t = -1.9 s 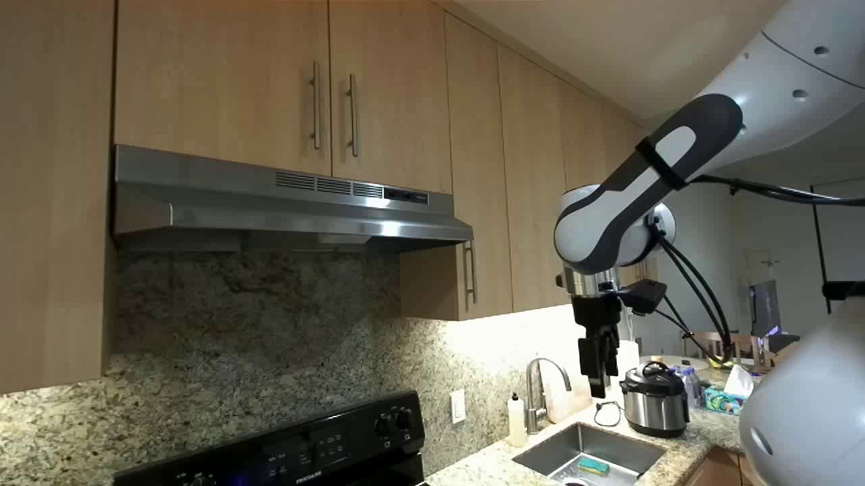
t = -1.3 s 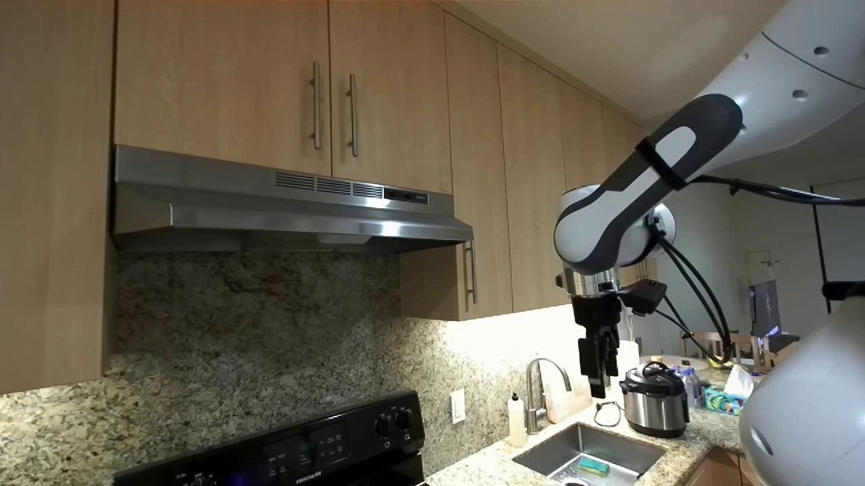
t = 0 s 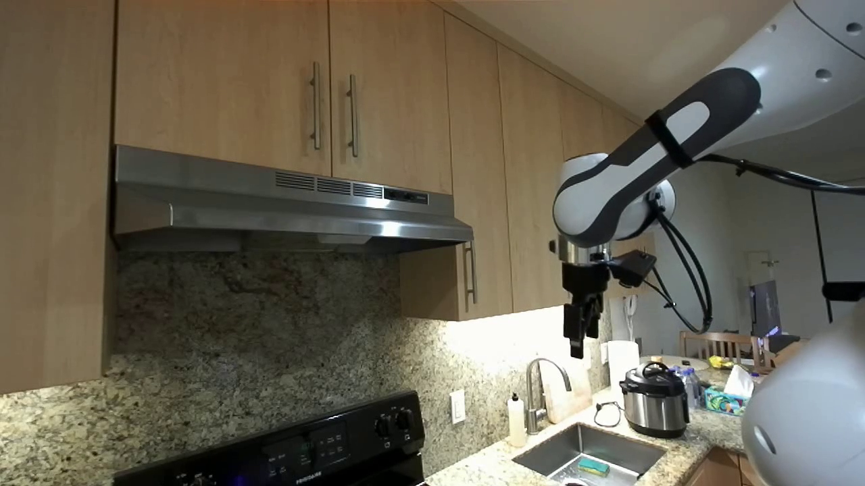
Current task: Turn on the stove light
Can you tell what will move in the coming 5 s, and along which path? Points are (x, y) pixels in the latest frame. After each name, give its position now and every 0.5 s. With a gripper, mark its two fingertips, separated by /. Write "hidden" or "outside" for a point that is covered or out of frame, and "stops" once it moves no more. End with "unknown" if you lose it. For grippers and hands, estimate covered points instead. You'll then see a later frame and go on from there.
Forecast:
gripper: (592, 338)/(577, 357) (564, 290)/(548, 308) (539, 266)/(519, 280) (524, 253)/(502, 266) (531, 251)/(509, 264) (520, 228)/(496, 241) (499, 203)/(474, 216) (477, 187)/(450, 199) (459, 159)/(432, 170) (455, 161)/(427, 171) (452, 165)/(423, 175)

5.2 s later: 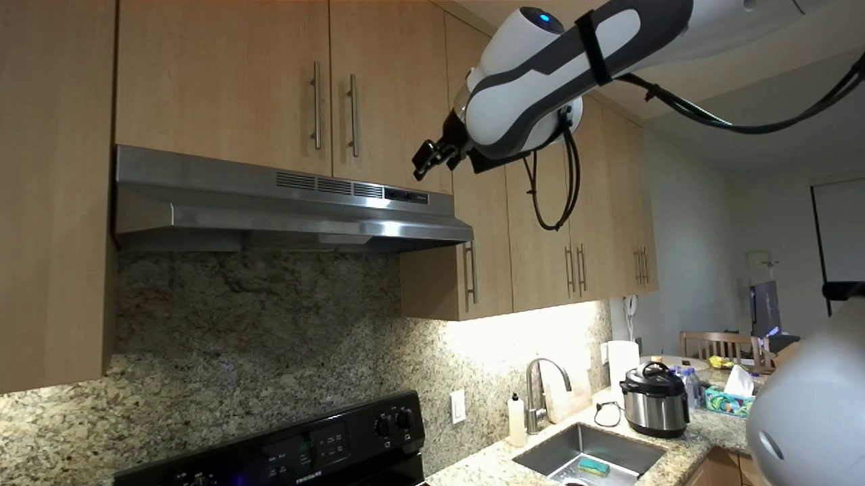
gripper: (448, 168)/(418, 177) (440, 170)/(410, 177) (419, 167)/(390, 174) (396, 173)/(367, 177) (406, 178)/(377, 183) (417, 186)/(389, 191) (403, 184)/(376, 187) (406, 184)/(380, 183) (411, 192)/(385, 189) (407, 189)/(382, 183) (412, 193)/(389, 186)

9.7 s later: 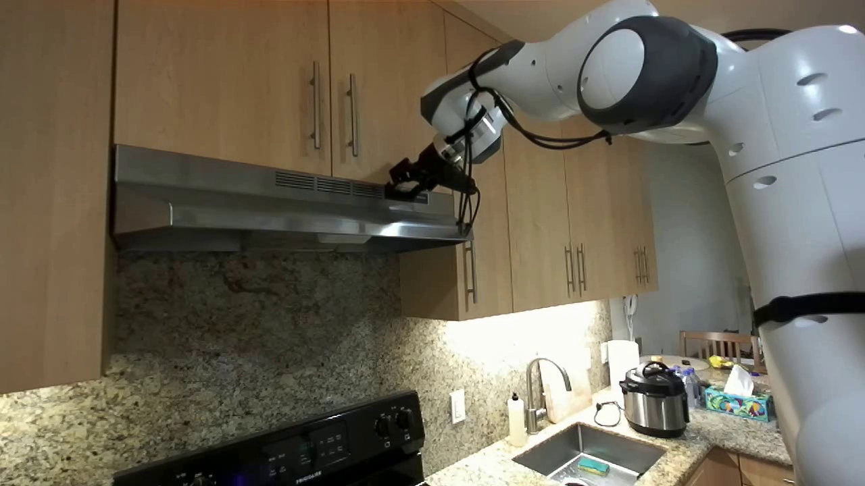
gripper: (409, 196)/(387, 190) (409, 196)/(387, 190) (406, 196)/(384, 189) (400, 197)/(379, 190) (401, 197)/(379, 190) (404, 195)/(382, 189) (416, 197)/(392, 192) (427, 200)/(403, 197) (445, 212)/(418, 210) (461, 229)/(432, 228) (460, 244)/(430, 242)

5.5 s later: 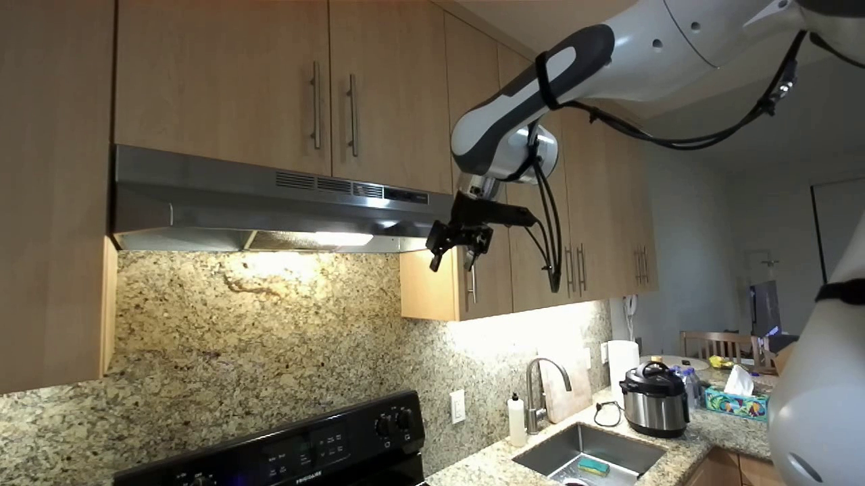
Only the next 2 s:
gripper: (466, 270)/(435, 270) (472, 294)/(441, 296) (475, 317)/(447, 322) (468, 341)/(442, 349) (469, 348)/(443, 357)

